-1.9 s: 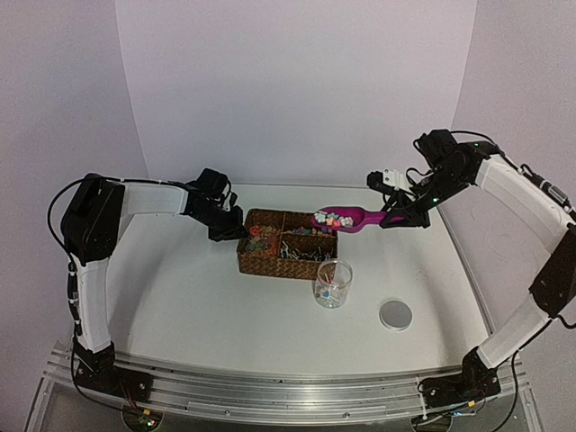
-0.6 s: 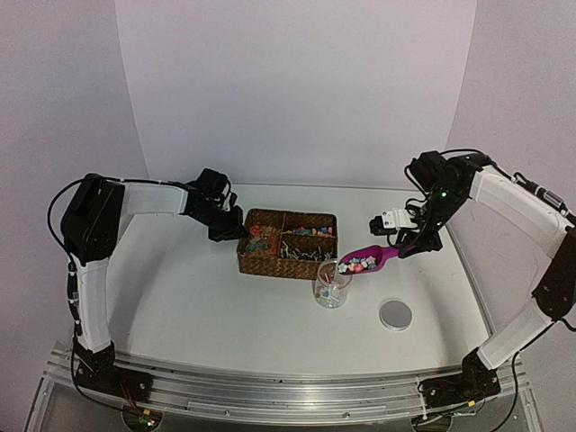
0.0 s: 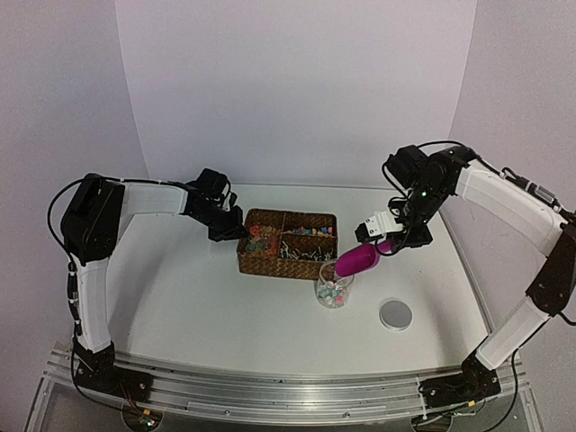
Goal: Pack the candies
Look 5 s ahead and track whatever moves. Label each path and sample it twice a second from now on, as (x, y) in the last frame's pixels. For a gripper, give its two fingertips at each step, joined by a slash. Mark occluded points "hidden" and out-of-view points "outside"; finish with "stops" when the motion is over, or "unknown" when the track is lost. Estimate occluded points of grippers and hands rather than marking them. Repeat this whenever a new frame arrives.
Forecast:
magenta plastic scoop: (365, 257) (352, 208) (279, 219) (275, 223) hidden (274, 241) (277, 246) stops
robot's right gripper: (394, 249)/(391, 242) (381, 205)/(379, 198) (303, 211)/(300, 204) (299, 207)/(296, 201) (285, 226)/(280, 220) (288, 241)/(286, 235) (292, 247)/(291, 241) stops

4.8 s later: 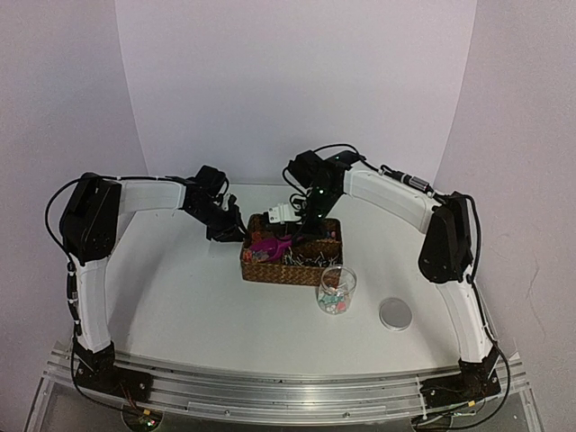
magenta plastic scoop: (277, 247) (280, 244) (287, 239) (297, 229) (314, 218) (341, 225) (369, 249) (373, 260) (366, 254) (335, 210) (301, 199)
pale blue star candy: hidden hidden (261, 250) (267, 236) (282, 220) (292, 244) (277, 311) (222, 333) (203, 342) stops
robot's right gripper: (295, 245)/(294, 238) (299, 241)/(298, 235) (306, 237)/(305, 231) (320, 233)/(320, 227) (335, 214)/(335, 207) (381, 240)/(381, 233) (398, 253)/(398, 246) (405, 261)/(404, 253) (397, 249)/(395, 241) (375, 201)/(374, 192) (325, 208)/(325, 201)

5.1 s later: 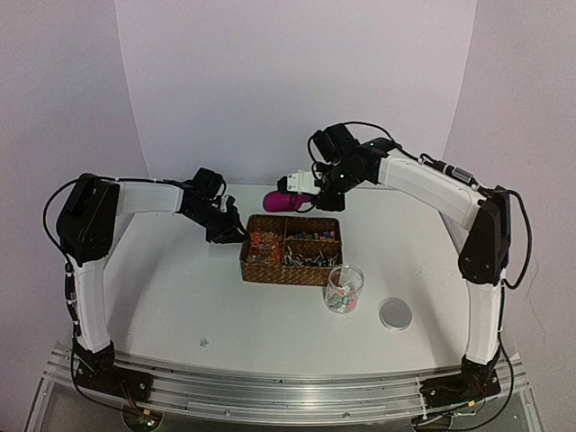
magenta plastic scoop: (292, 200) (330, 178) (398, 224) (397, 240) (397, 245) stops
round silver lid: (395, 314) (395, 314) (395, 314) (395, 314) (395, 314) (395, 314) (395, 314) (398, 315) (399, 312) (383, 267) (356, 278)
robot's left gripper: (242, 240)/(247, 238) (241, 241)/(247, 238) (240, 241)/(246, 238) (235, 243)/(244, 238) (231, 243)/(243, 236) (224, 240)/(248, 226) stops
robot's right gripper: (314, 203)/(314, 195) (339, 187)/(344, 183) (400, 240)/(406, 241) (396, 250)/(408, 251) (387, 235)/(417, 237) (384, 287)/(419, 291) (383, 304)/(418, 312) (380, 306)/(412, 313) (384, 313)/(413, 319) (366, 265)/(395, 270) (341, 281)/(371, 276)

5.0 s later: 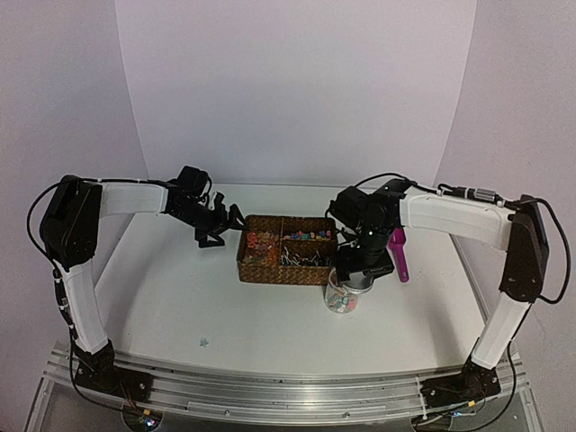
round silver lid: (356, 278) (350, 276) (346, 275) (345, 276) (344, 276) stops
robot's left gripper: (224, 243)/(248, 229) (224, 243)/(248, 229) (223, 244)/(248, 229) (223, 245)/(247, 230) (224, 245)/(247, 230) (224, 244)/(247, 230) (237, 209)/(256, 209) (278, 246)/(282, 266) (276, 249)/(281, 270) (279, 246)/(281, 270) (306, 254)/(303, 289)
robot's right gripper: (341, 281)/(371, 276) (333, 280)/(363, 273) (332, 280)/(362, 272) (329, 279)/(362, 270) (328, 280)/(360, 271) (317, 265)/(353, 257) (343, 257)/(343, 257) (332, 242)/(332, 242) (337, 280)/(337, 280) (312, 239)/(347, 237) (356, 242)/(377, 253)

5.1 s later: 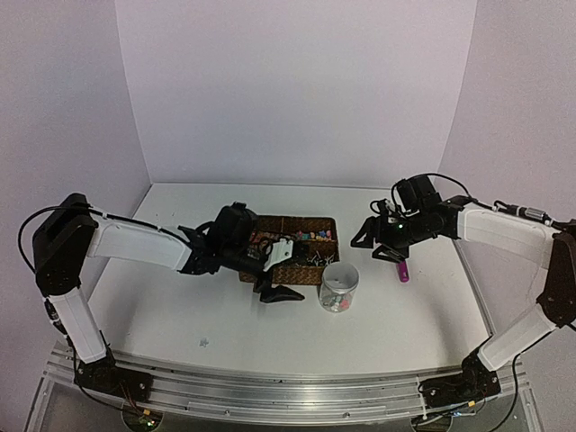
clear plastic jar: (338, 289) (338, 289) (336, 290) (331, 293) (330, 297) (330, 296) (330, 296) (331, 299) (331, 298) (327, 292) (326, 291)
round silver lid: (340, 276) (340, 276) (338, 278) (334, 280) (332, 285) (332, 285) (332, 285) (333, 288) (333, 287) (329, 280) (328, 279)
robot's left gripper: (306, 262)/(303, 297) (314, 280)/(324, 311) (315, 280)/(328, 310) (320, 279)/(332, 309) (322, 282)/(332, 314) (323, 281)/(334, 312) (325, 282)/(334, 311) (327, 285)/(334, 311) (326, 285)/(335, 311) (319, 275)/(330, 299) (321, 278)/(330, 304)
robot's right gripper: (353, 243)/(373, 253) (349, 249)/(369, 262) (345, 254)/(361, 267) (338, 273)/(351, 282) (336, 280)/(350, 291) (338, 260)/(351, 268) (337, 269)/(344, 272) (344, 276)/(347, 278) (348, 282)/(350, 283) (339, 320)/(341, 321) (346, 257)/(357, 263)

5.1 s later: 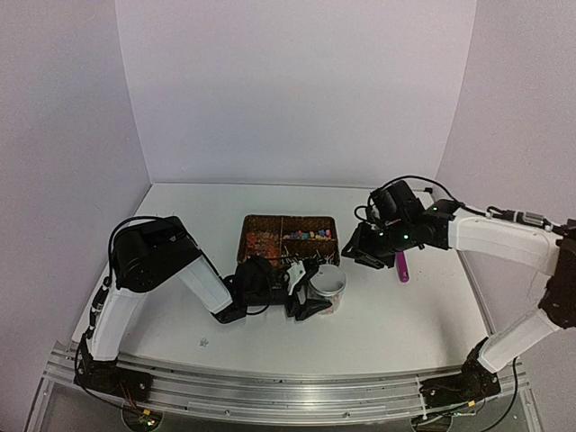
robot's left gripper: (321, 279)/(330, 304) (321, 279)/(330, 304) (326, 285)/(333, 311) (326, 286)/(333, 312) (322, 280)/(331, 306) (322, 281)/(331, 306) (324, 282)/(332, 308) (327, 289)/(333, 316) (323, 286)/(329, 312) stops
robot's right gripper: (343, 253)/(354, 259) (334, 266)/(340, 267) (343, 278)/(347, 280) (343, 295)/(347, 297) (342, 302)/(357, 309) (333, 266)/(347, 268) (340, 274)/(344, 275) (341, 287)/(348, 290) (329, 319)/(345, 326) (344, 254)/(355, 259) (327, 257)/(335, 258)

